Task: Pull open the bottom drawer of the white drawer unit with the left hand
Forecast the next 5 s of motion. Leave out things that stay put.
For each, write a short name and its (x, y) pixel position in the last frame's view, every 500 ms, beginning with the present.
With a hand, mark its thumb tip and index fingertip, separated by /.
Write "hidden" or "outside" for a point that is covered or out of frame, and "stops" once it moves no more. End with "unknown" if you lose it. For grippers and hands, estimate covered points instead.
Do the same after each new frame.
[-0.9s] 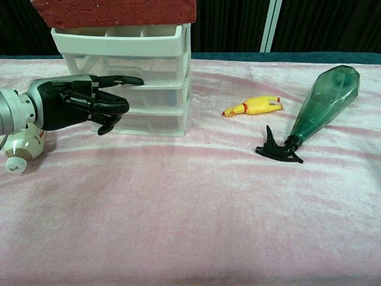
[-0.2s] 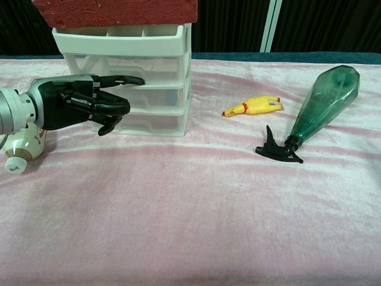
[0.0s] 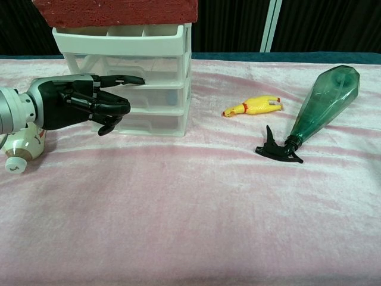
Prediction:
clear plastic drawer: (127, 67) (127, 67) (126, 71) (124, 69) (124, 70) (123, 72) (122, 75) (120, 79) (119, 83) (117, 85) (115, 89)
black five-fingered robot hand: (129, 109)/(145, 82) (130, 116)/(145, 83) (127, 125)/(144, 87) (125, 123)/(143, 85) (123, 125)/(142, 87) (121, 130)/(142, 91) (116, 138)/(141, 96) (113, 146)/(140, 101) (110, 154)/(141, 106) (105, 159)/(139, 109) (102, 169)/(140, 116)

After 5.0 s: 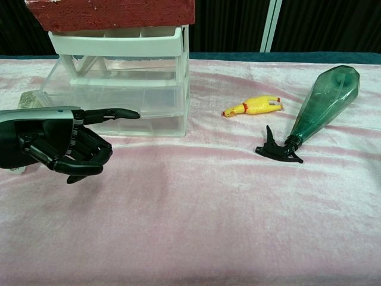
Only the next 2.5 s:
black five-fingered robot hand: (102, 169)/(140, 116) (99, 174)/(139, 118) (96, 181)/(139, 123) (74, 213)/(133, 145) (0, 182)/(48, 122) outside

